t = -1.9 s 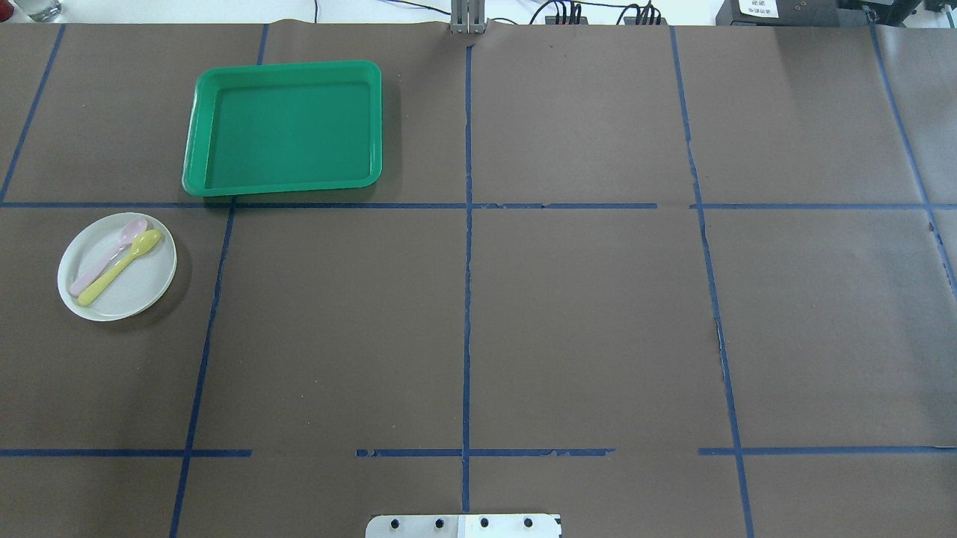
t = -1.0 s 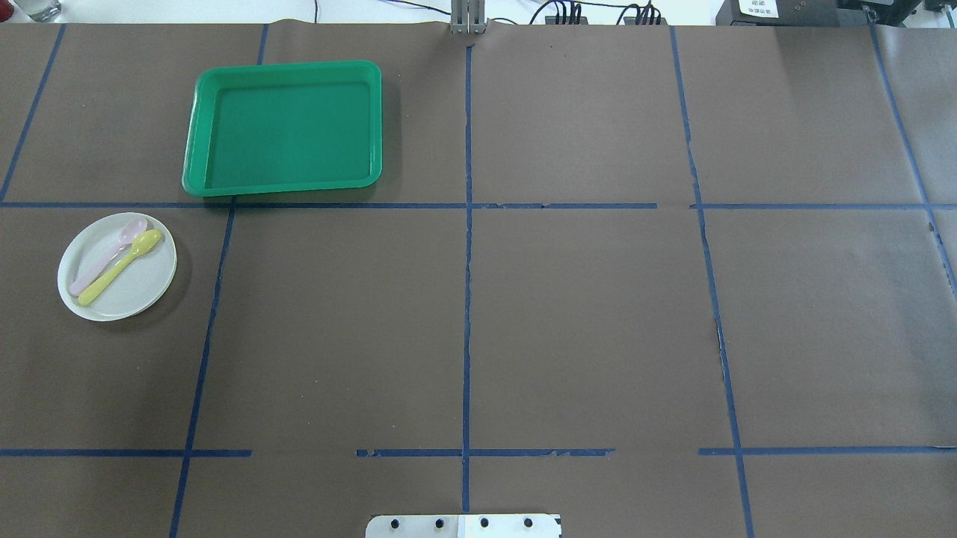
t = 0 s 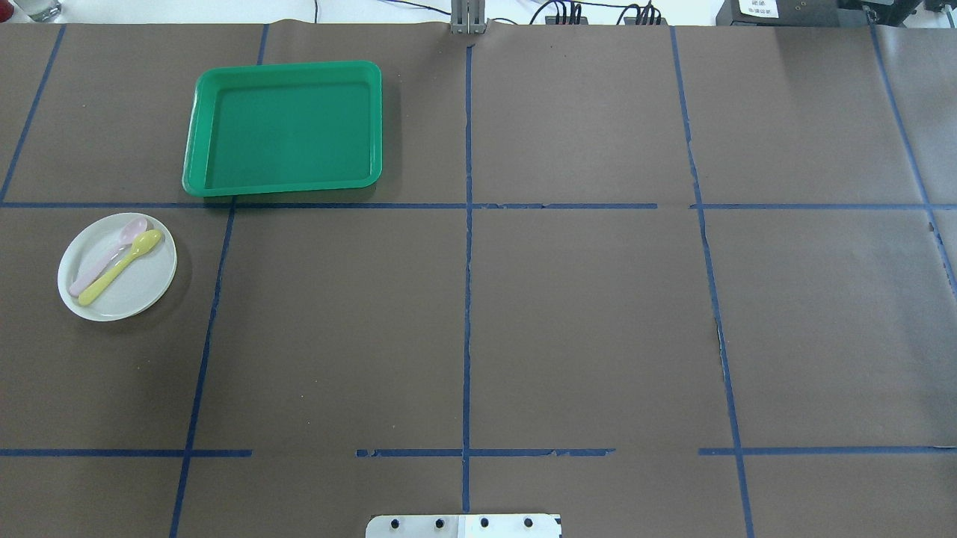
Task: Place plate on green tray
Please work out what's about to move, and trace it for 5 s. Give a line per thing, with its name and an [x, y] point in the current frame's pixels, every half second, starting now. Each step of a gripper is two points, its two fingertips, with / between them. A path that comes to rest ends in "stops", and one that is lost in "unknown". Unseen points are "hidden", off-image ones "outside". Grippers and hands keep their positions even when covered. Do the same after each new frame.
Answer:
white plate: [117, 266] [117, 266] [117, 266] [117, 266] [118, 266] [121, 267] [116, 259] [100, 244] [106, 208] [148, 163] [211, 136]
pink spoon: [109, 256] [109, 256] [109, 256] [109, 256] [110, 256] [114, 257] [108, 249] [91, 234] [97, 201] [137, 159] [197, 135]
yellow spoon: [120, 266] [120, 266] [120, 266] [120, 266] [121, 266] [124, 267] [119, 260] [105, 246] [112, 212] [153, 167] [215, 139]
black gripper: outside outside [85, 244]/[54, 251] [90, 247]/[60, 256] [91, 251]/[67, 259] [87, 255]/[73, 261] [74, 248]/[66, 253] [55, 234]/[47, 240] [59, 208]/[52, 213] [100, 174]/[92, 178] [165, 154]/[158, 158]

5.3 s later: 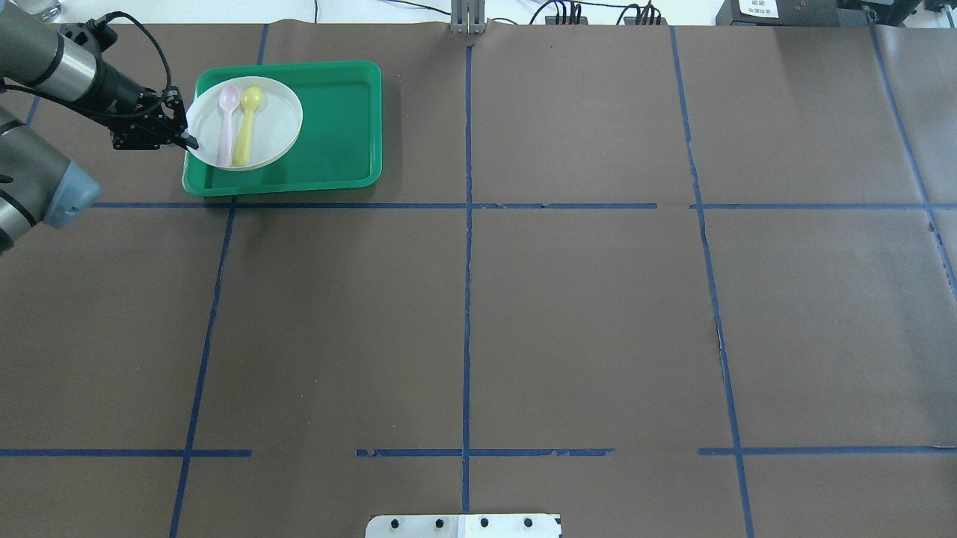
white plate: [244, 123] [286, 116] [296, 127] stops
pink spoon: [227, 123] [269, 118] [284, 130] stops
yellow spoon: [247, 124] [287, 117] [305, 130] stops
black gripper: [199, 143]/[191, 148] [249, 146]/[241, 151] [259, 135]/[236, 158] [234, 114]/[195, 148] [179, 104]/[128, 130] [112, 108]/[52, 115] outside outside outside outside outside

